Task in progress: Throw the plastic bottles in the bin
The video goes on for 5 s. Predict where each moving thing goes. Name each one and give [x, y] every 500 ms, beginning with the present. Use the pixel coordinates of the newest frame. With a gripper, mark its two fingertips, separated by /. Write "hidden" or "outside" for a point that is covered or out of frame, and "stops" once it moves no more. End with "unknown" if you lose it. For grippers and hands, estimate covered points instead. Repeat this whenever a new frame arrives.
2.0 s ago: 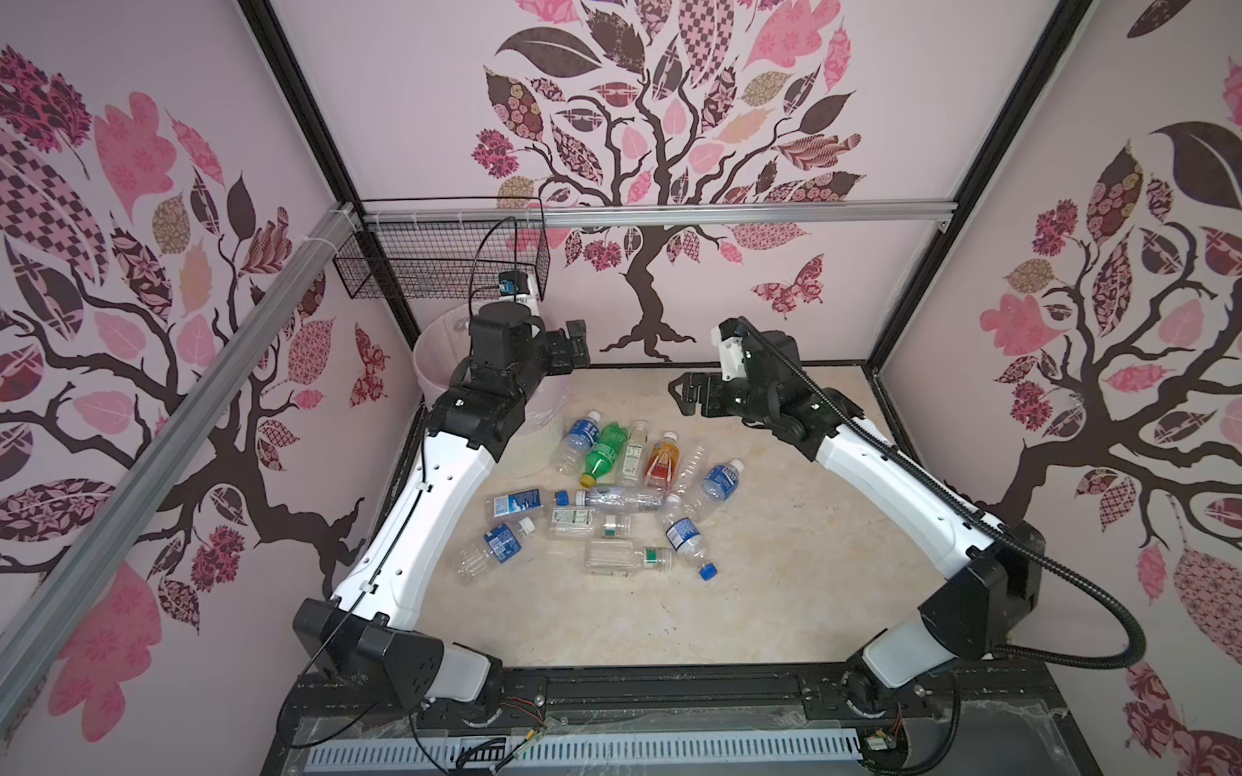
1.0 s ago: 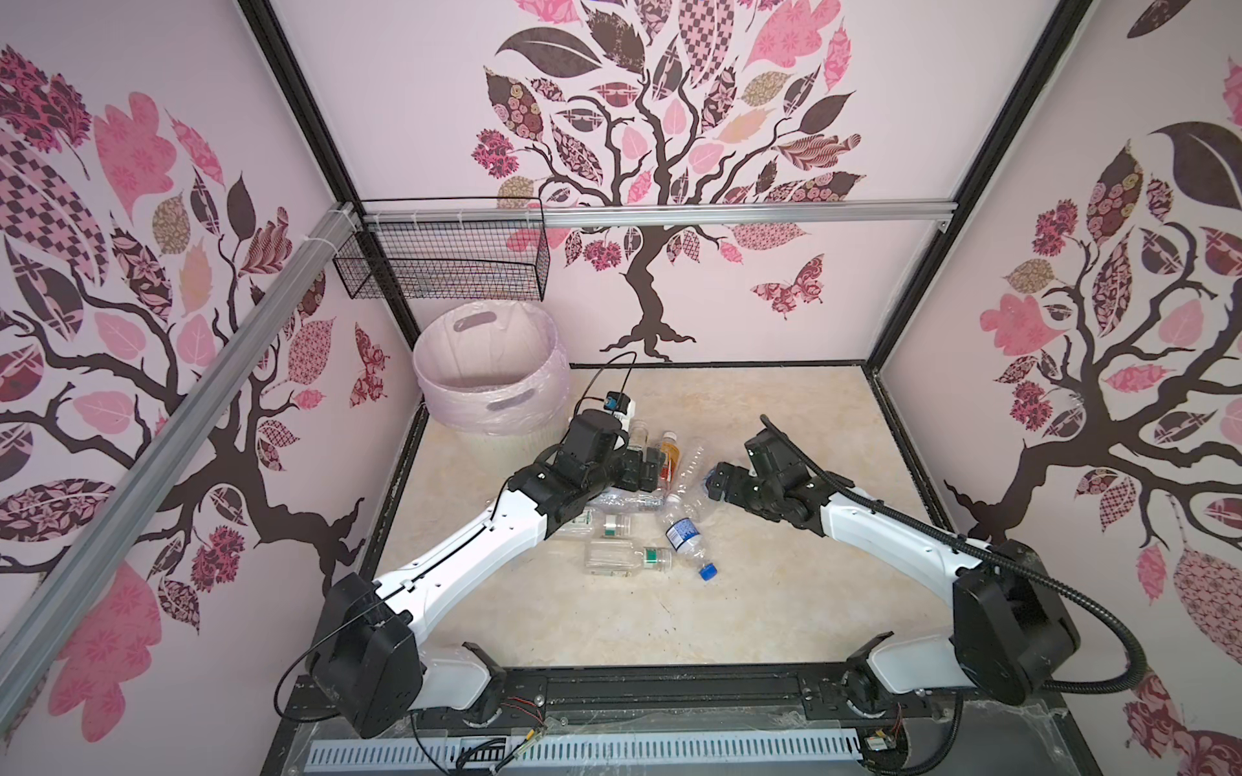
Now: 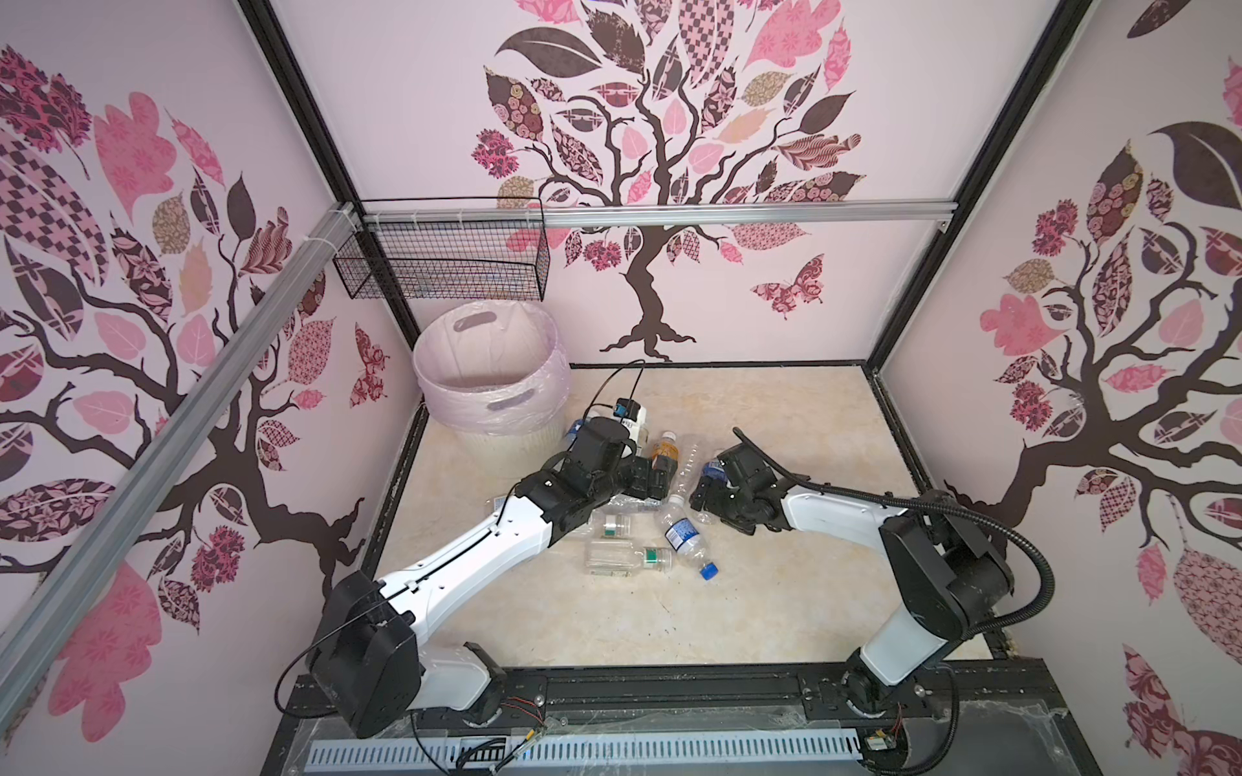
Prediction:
blue-label bottle with white cap: [708, 487] [712, 487] [713, 487] [716, 482] [715, 457] [715, 432] [706, 411] [693, 411] [685, 410] [682, 409] [665, 405]
robot's left gripper: [630, 454]/[676, 465] [630, 455]/[676, 465] [630, 456]/[676, 465] [630, 455]/[675, 465] [627, 454]/[673, 463] [614, 441]/[659, 441] [645, 418]/[684, 407] [655, 418]/[690, 406] [664, 413]/[694, 402] [667, 411]/[691, 402] [661, 410]/[683, 401]
robot's right gripper: [691, 499]/[727, 516] [699, 500]/[726, 513] [702, 500]/[727, 511] [708, 501]/[733, 510] [709, 482]/[735, 489] [707, 459]/[733, 462] [687, 443]/[713, 440] [677, 443]/[702, 439] [671, 447]/[694, 442] stops

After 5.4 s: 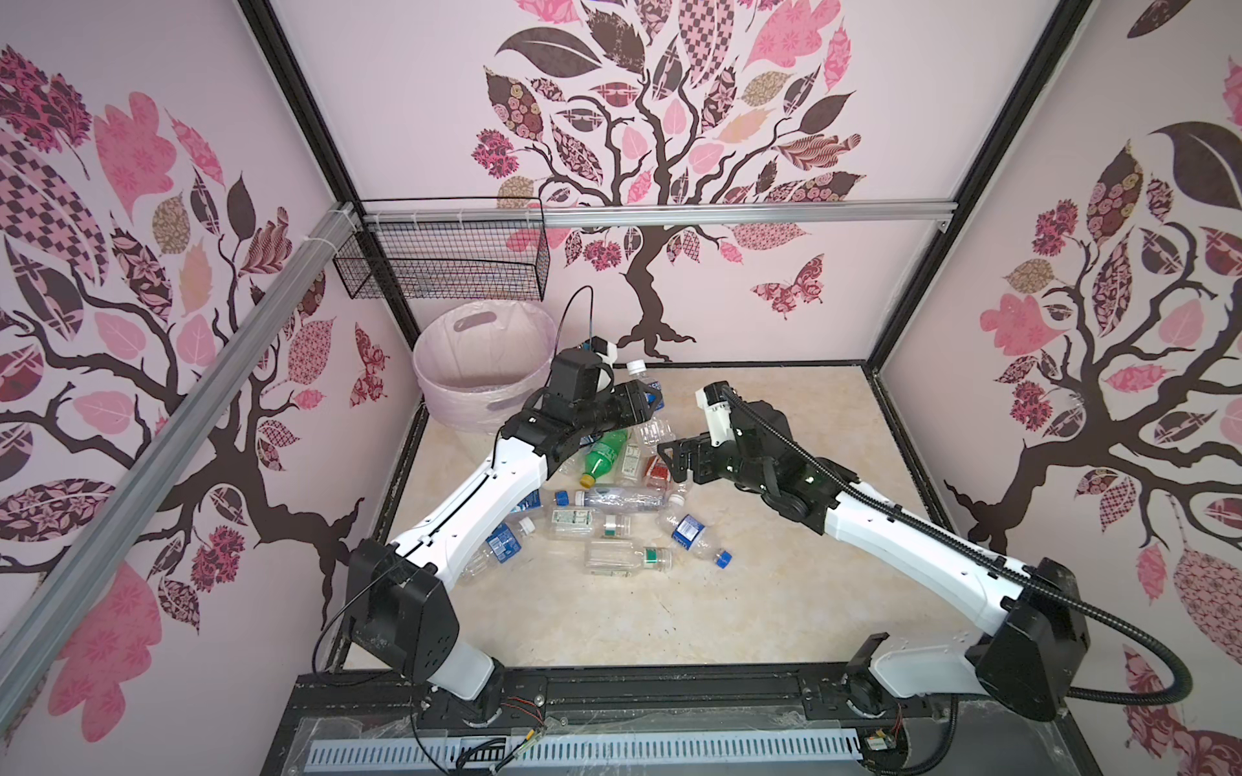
blue-label bottle with white cap: [650, 402] [603, 386] [532, 346] [498, 305] [473, 270] hidden hidden hidden [495, 386] stops
robot's left gripper: [634, 402]/[658, 395] [597, 383]/[625, 381] [516, 341]/[546, 335] [459, 281]/[494, 276] [446, 282]/[488, 275] [449, 309]/[505, 296] [521, 338]/[575, 332] [566, 392]/[616, 392] [592, 444]/[640, 450] [598, 468]/[644, 474] [594, 467]/[641, 471]
robot's right gripper: [658, 449]/[699, 438] [653, 425]/[695, 413] [611, 417]/[652, 398] [573, 400]/[615, 379] [574, 406]/[616, 385] [581, 427]/[623, 408] [600, 424]/[644, 405] [644, 443]/[688, 428] [678, 507]/[721, 494] [680, 528]/[716, 518] [684, 548]/[715, 540]

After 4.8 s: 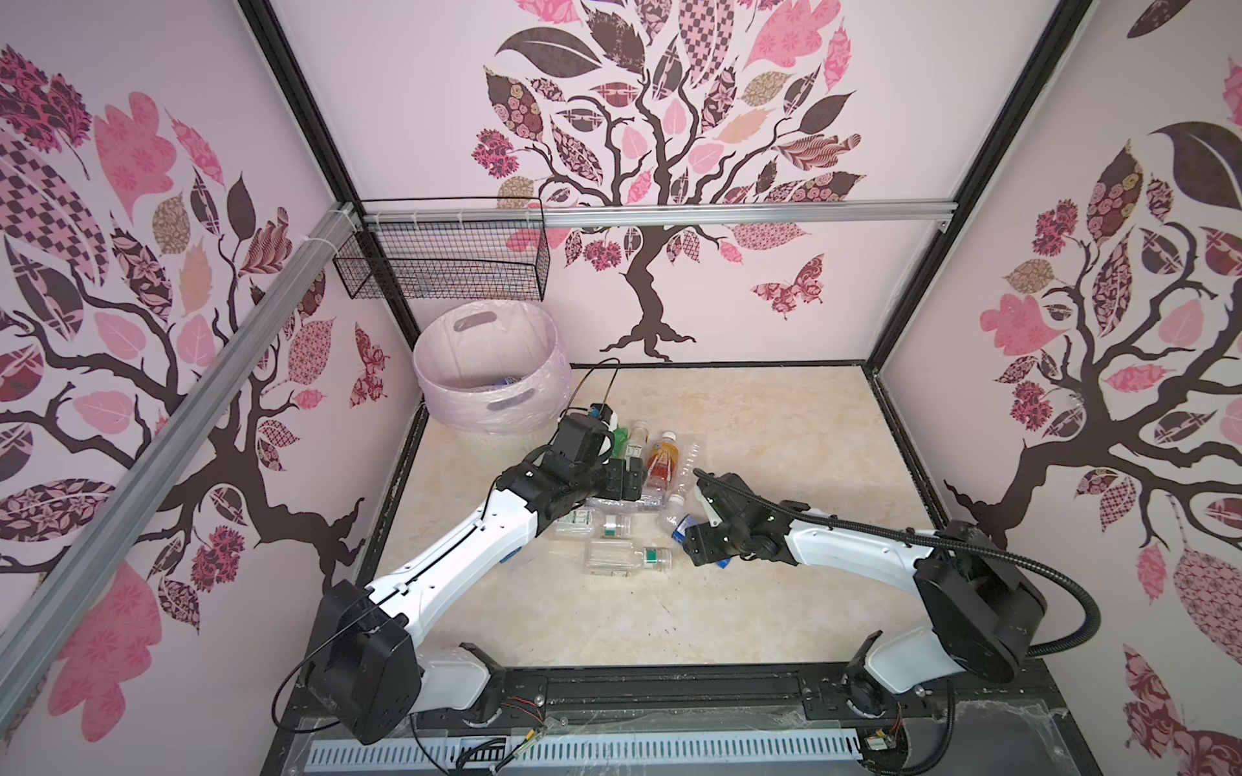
blue-label bottle with blue cap: [693, 533] [692, 530] [691, 526] [693, 526] [687, 494] [673, 439] [664, 401] [661, 400] [644, 404] [616, 410] [589, 416]
robot's left gripper: [599, 467]/[646, 473] [581, 470]/[629, 473] [574, 468]/[622, 469] [579, 466]/[627, 468] [594, 441]/[642, 441] [609, 418]/[654, 407] [622, 404]/[664, 389] [634, 391]/[663, 378] [635, 387]/[660, 376] [612, 380]/[638, 369] [574, 353]/[611, 347]
robot's right gripper: [685, 547]/[717, 538] [684, 547]/[711, 540] [685, 544]/[709, 538] [688, 543]/[711, 537] [685, 516]/[707, 509] [663, 451]/[686, 445] [655, 426]/[679, 420] [650, 425]/[673, 419] [647, 424]/[673, 417] [642, 427]/[678, 415] [638, 423]/[680, 408]

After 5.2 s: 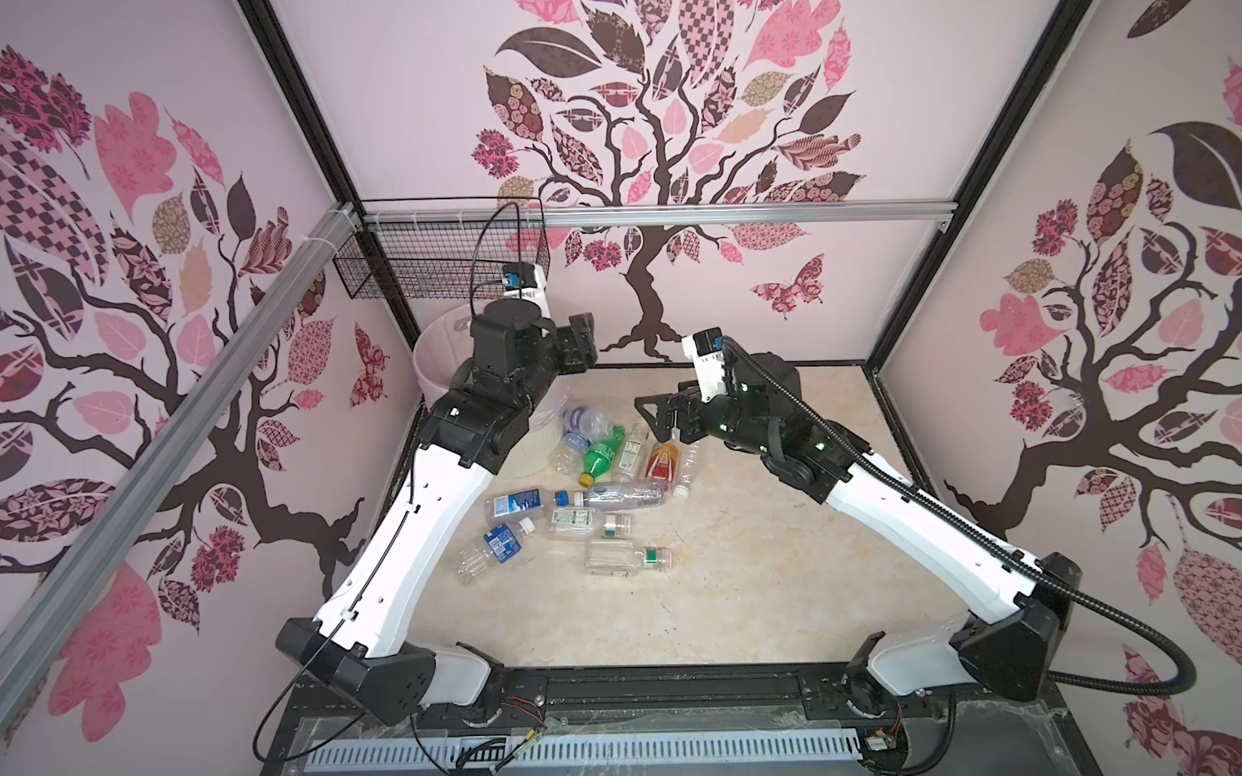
blue-label bottle with blue cap: [578, 419] [660, 464] [767, 539] [769, 555] [770, 569] [766, 570] [736, 518] [699, 457] [673, 438] [661, 438] [654, 438]
robot's left gripper: [547, 323]/[588, 317] [542, 344]/[585, 336] [557, 385]/[607, 375] [579, 400]/[625, 391] [587, 408]/[632, 399] [603, 413]/[648, 406] [605, 419]/[650, 412] [598, 412]/[645, 404] [617, 407]/[653, 393] [631, 406]/[659, 393] [641, 402]/[656, 395]
robot's right gripper: [635, 403]/[677, 388] [649, 425]/[691, 415] [698, 484]/[740, 486] [738, 488]/[786, 497] [747, 538]/[794, 547] [746, 571]/[782, 576] [722, 529]/[747, 532] [679, 453]/[701, 454] [659, 443]/[680, 438] [645, 437]/[665, 430] [638, 446]/[658, 438]

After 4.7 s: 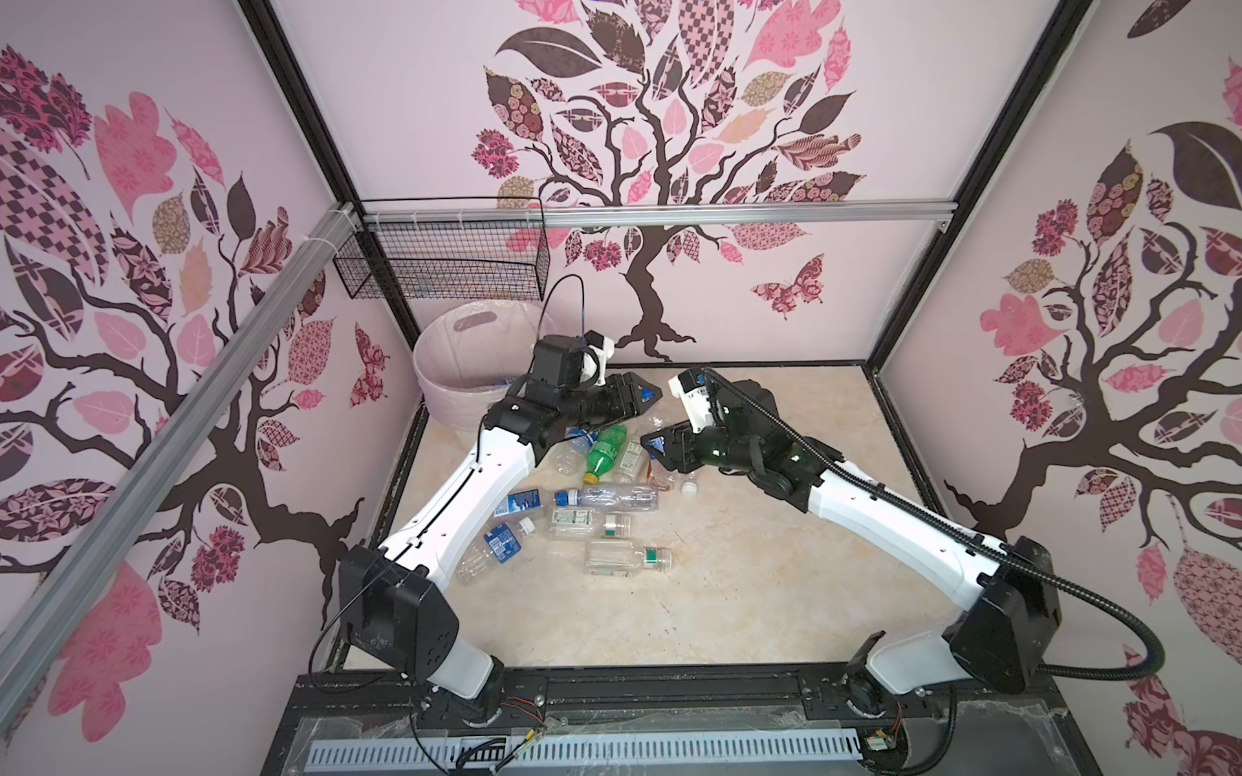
blue-label bottle with blue cap: [656, 438] [652, 438] [625, 396] [536, 307] [483, 351] hidden hidden hidden hidden hidden hidden
robot's left gripper: [635, 403]/[659, 393] [642, 400]/[653, 395] [603, 354]/[617, 349] [501, 261]/[520, 256] [434, 273]/[461, 262] [505, 309]/[561, 298] [575, 375]/[626, 369] [600, 435]/[644, 424] [612, 455]/[655, 445] stops
robot's right gripper: [641, 442]/[660, 434] [635, 446]/[661, 436] [632, 444]/[670, 429] [615, 383]/[655, 364] [610, 391]/[650, 373] [622, 415]/[664, 401] [685, 444]/[729, 444] [684, 459]/[723, 463] [680, 449]/[710, 454] stops

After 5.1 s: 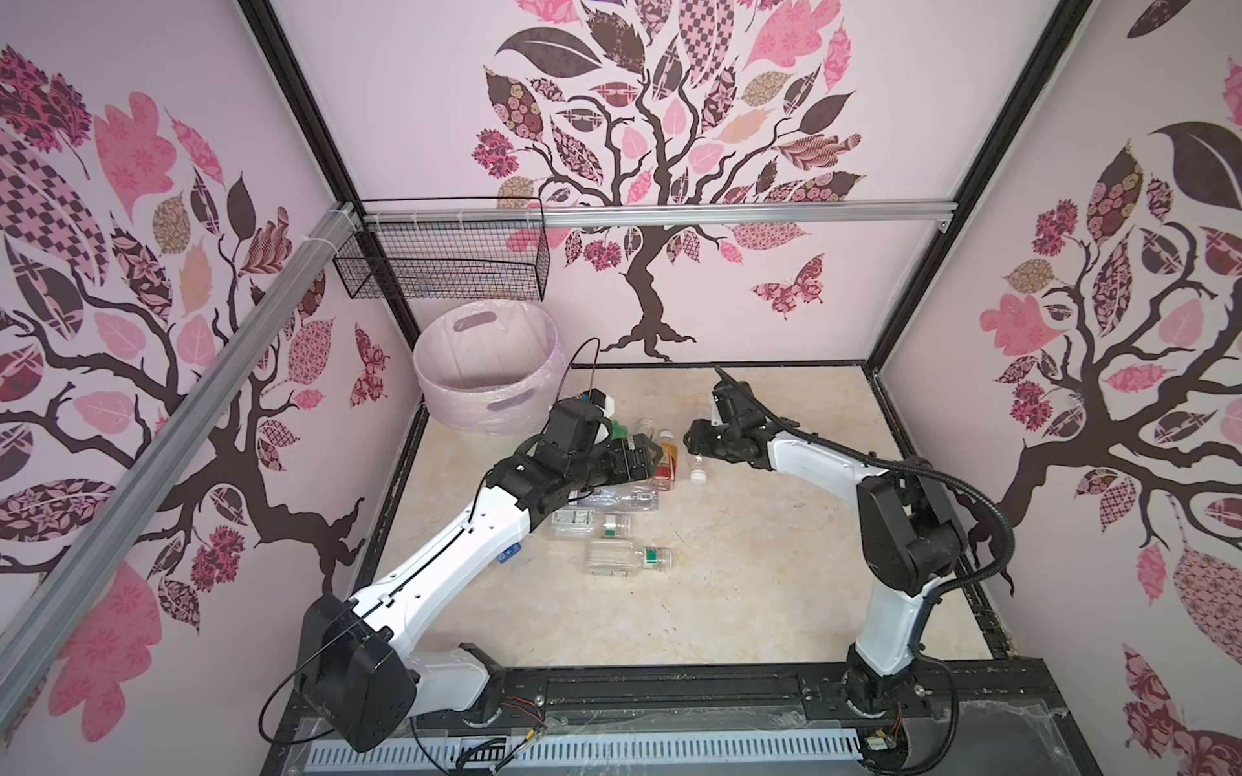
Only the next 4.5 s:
clear unlabeled bottle with white cap: [699, 444] [691, 422] [675, 417] [671, 417] [662, 417] [627, 385] [574, 311] [530, 254] hidden hidden
robot's left gripper: [618, 461]/[661, 453] [633, 475]/[679, 474] [643, 456]/[683, 457] [659, 452]/[677, 452] [655, 455]/[670, 455] [616, 435]/[631, 433] [561, 358]/[581, 359] [485, 305]/[507, 303] [470, 354]/[525, 337] [502, 361]/[557, 348]
robot's right gripper: [686, 438]/[705, 443] [678, 411]/[695, 420] [660, 406]/[675, 416] [658, 405]/[674, 416] [654, 399]/[678, 415] [657, 376]/[689, 391] [622, 375]/[661, 367] [619, 360]/[659, 349] [618, 382]/[657, 372] [624, 395]/[665, 387]

